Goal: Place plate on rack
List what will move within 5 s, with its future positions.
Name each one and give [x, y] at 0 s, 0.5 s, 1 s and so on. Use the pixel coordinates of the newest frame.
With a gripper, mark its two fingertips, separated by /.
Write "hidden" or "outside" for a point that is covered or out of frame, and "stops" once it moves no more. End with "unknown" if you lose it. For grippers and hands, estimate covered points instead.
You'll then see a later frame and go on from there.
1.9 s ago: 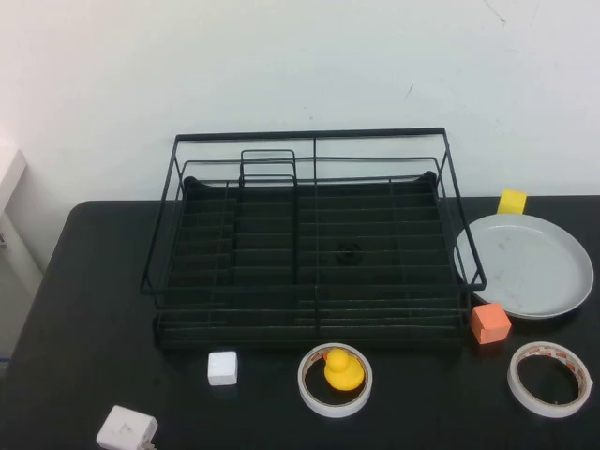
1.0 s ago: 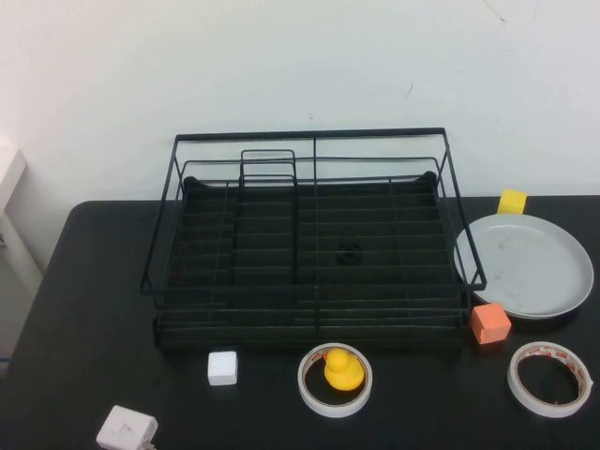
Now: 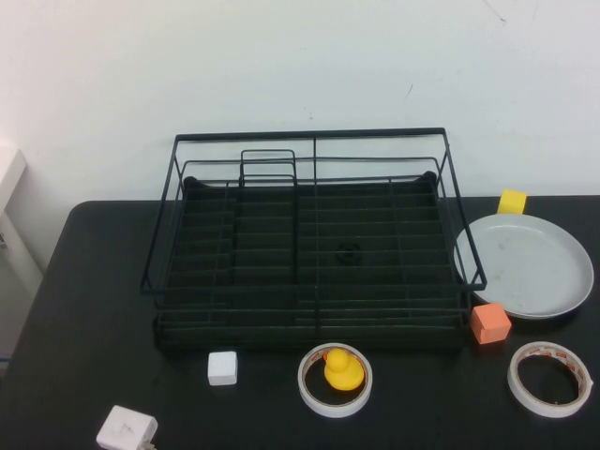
light grey plate: [523, 265] [523, 265] [523, 265] [523, 265] [523, 265] [523, 265] [521, 260] [524, 238] [540, 151] [482, 124] [340, 218]
robot's left gripper: outside outside outside [43, 378]/[43, 378] [37, 368]/[37, 368] [37, 364]/[37, 364] [37, 363]/[37, 363] [43, 354]/[43, 354] [82, 305]/[82, 305] [158, 245]/[175, 233] [163, 248]/[194, 232]
robot's right gripper: outside outside outside outside [596, 284]/outside [583, 287]/outside [568, 296]/[590, 309] [582, 297]/[584, 298] outside [559, 121]/[560, 121] [436, 172]/[437, 171]

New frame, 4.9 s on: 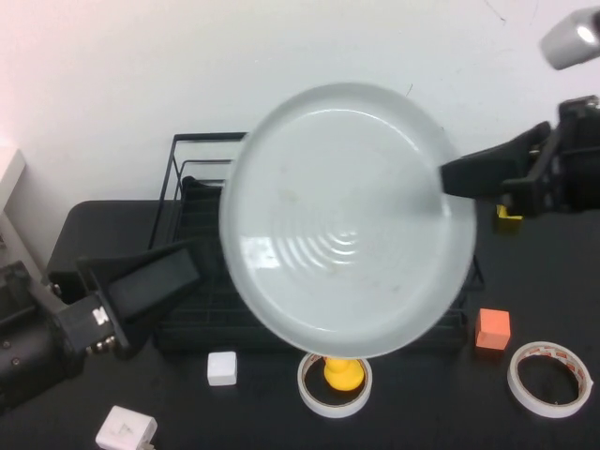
light grey plate: [348, 220] [307, 210] [261, 235] [251, 231] [248, 213] [241, 212] [225, 143] [229, 94] [250, 125] [267, 149] [270, 153]
robot's left gripper: [159, 247]/[191, 229] [163, 251]/[181, 245] [168, 252]/[177, 251] [171, 255]/[186, 255] [147, 247]/[167, 246] [136, 224]/[143, 227] [85, 102]/[95, 111] [139, 62]/[146, 69] [199, 81]/[203, 87] [219, 127]/[222, 132] [228, 126]/[230, 132]
robot's right gripper: [450, 173]/[450, 173] [416, 162]/[417, 162] [393, 170]/[394, 169] [363, 176]/[364, 175] [368, 160]/[369, 159] [337, 157]/[358, 134] [415, 36]/[429, 5] [538, 265]/[538, 264] [576, 405]/[576, 405] [578, 403]/[578, 403] [581, 403]/[581, 403]

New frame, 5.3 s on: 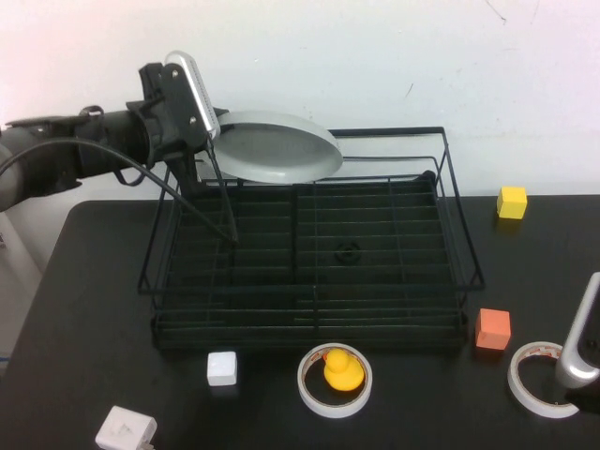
light grey plate: [268, 147] [262, 142] [260, 162] [258, 181] [266, 183] stops
robot's left gripper: [223, 112]/[226, 118] [214, 106]/[217, 111] [218, 123]/[221, 129] [211, 111]/[228, 141] [154, 0]/[157, 3] outside outside outside outside outside outside
robot's right gripper: [582, 403]/[582, 403] [580, 397]/[580, 397] [580, 396]/[580, 396] [580, 396]/[580, 396] [580, 394]/[580, 394] outside outside outside outside stops

